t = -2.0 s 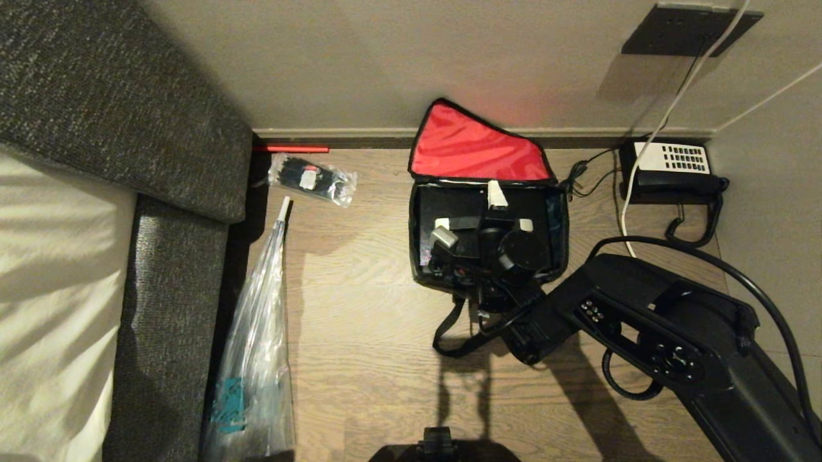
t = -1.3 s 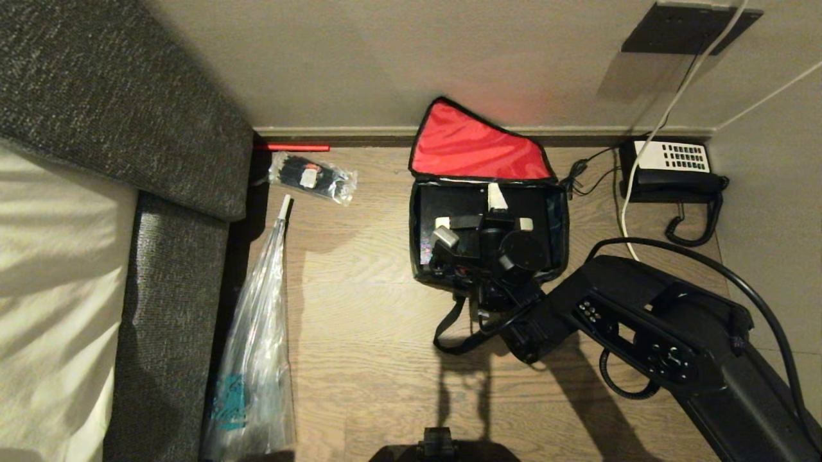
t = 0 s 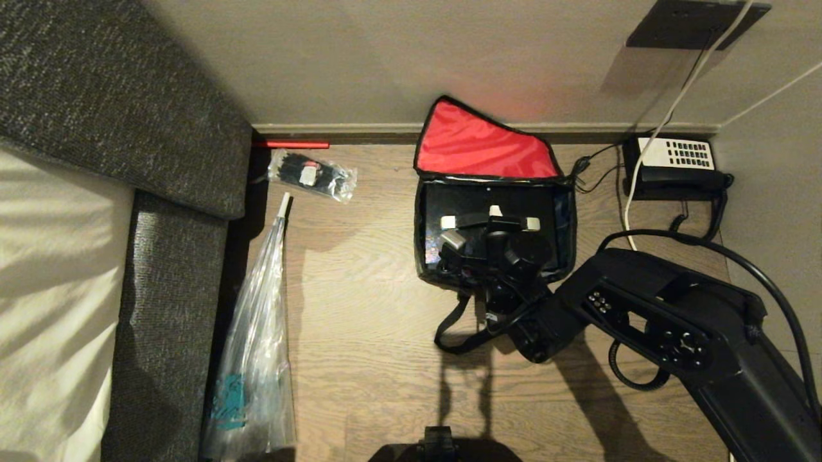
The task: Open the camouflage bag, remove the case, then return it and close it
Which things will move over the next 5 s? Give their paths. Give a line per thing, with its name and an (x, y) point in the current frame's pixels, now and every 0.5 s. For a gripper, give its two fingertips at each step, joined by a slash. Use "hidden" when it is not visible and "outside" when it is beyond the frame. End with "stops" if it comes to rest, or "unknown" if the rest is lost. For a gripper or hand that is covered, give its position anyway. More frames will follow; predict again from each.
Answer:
black case with handle: (489, 230) (499, 228) (500, 224) (502, 218) (499, 212) (496, 206) (500, 201) (504, 195) (508, 188) (512, 180) (523, 175)
robot's right gripper: (494, 214)/(494, 211) (498, 205)/(499, 202) (500, 198)/(501, 195) (496, 186)/(497, 183) (493, 177)/(493, 173) (495, 169)/(496, 165) (498, 158)/(499, 154) (505, 148)/(506, 144) (506, 138)/(507, 134) (513, 125)/(515, 120) (527, 106)/(529, 101)

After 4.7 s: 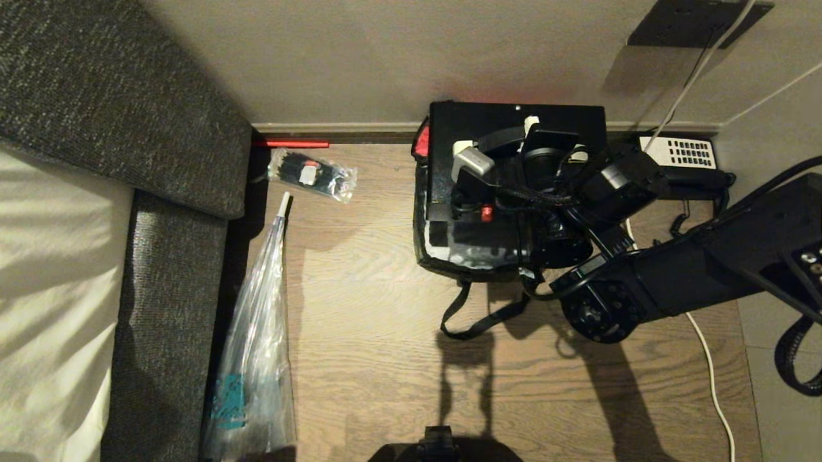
black case with handle: (516, 176) (529, 174) (551, 173) (584, 168) (616, 165) (643, 164) (669, 164) (684, 168) (697, 173) (691, 186) (678, 206)
robot's right gripper: (520, 115)/(521, 110) (533, 107)/(535, 102) (562, 110)/(564, 104) (602, 102)/(604, 96) (649, 97)/(652, 92) (699, 95)/(702, 89) (736, 95)/(739, 90) (763, 98)/(767, 92) (779, 109)/(782, 103) (774, 129)/(777, 124) (746, 158)/(749, 154)

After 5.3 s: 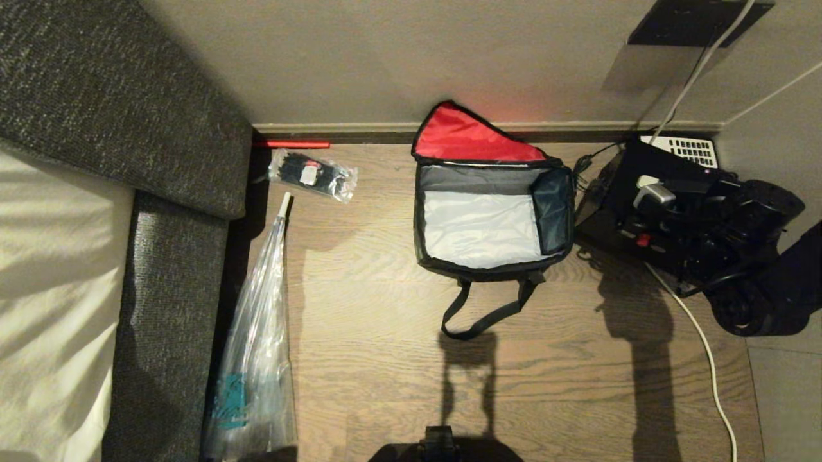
black case with handle: (667, 218) (657, 225) (655, 229) (654, 231) (652, 233) stops
robot's right gripper: (727, 179)/(730, 174) (701, 191)/(704, 187) (690, 202)/(692, 198) (680, 212)/(682, 209) (671, 218)/(673, 215) (659, 227)/(661, 224) (655, 236)/(657, 233) (647, 246)/(649, 242) (642, 259)/(656, 236) (640, 260)/(658, 229) (679, 221)/(680, 220)

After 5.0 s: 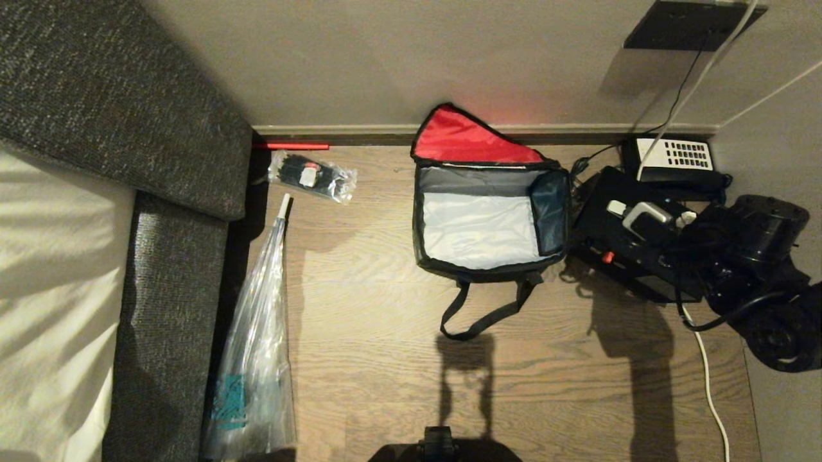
robot's right gripper: (679, 221)/(680, 220) (774, 218)/(776, 217) outside outside outside stops

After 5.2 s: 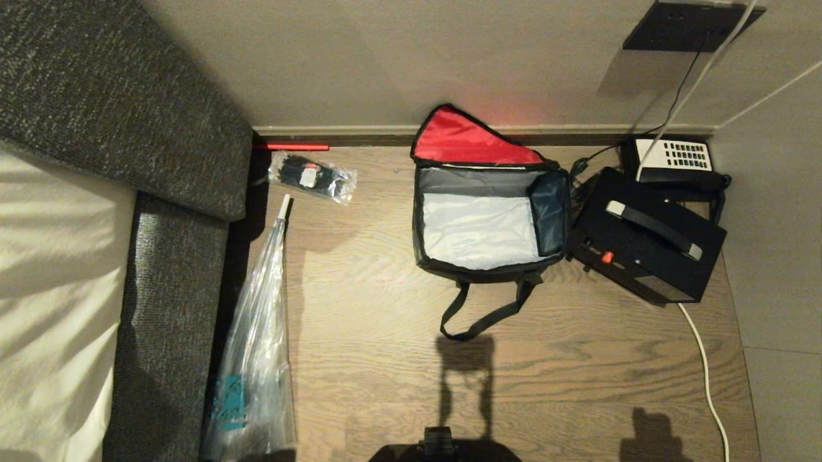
robot's right gripper: outside outside outside outside outside outside outside (760, 251)/(762, 250) (685, 206)/(686, 205) (663, 232)/(686, 204) (674, 225)/(702, 181)

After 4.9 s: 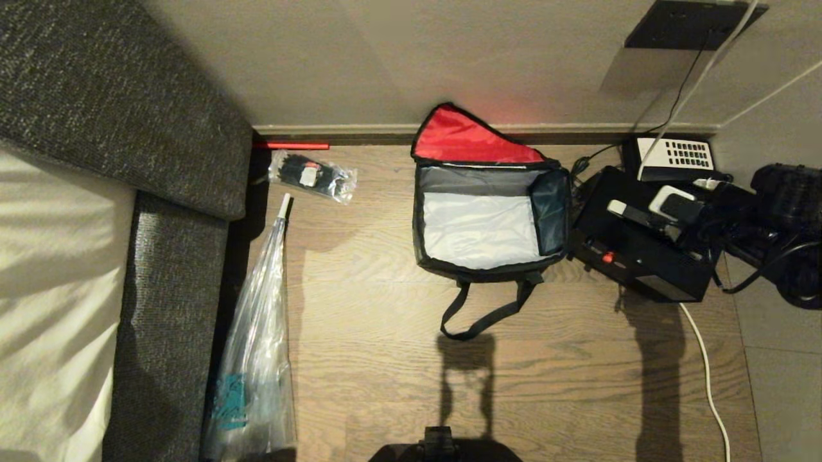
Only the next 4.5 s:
robot's right gripper: (668, 227)/(696, 185) (676, 238)/(709, 192) (660, 258)/(716, 222) (640, 258)/(696, 228) (635, 243)/(686, 209) (649, 234)/(699, 200) (644, 233)/(693, 202) (640, 234)/(687, 205) (641, 241)/(675, 219) (652, 238)/(656, 235)

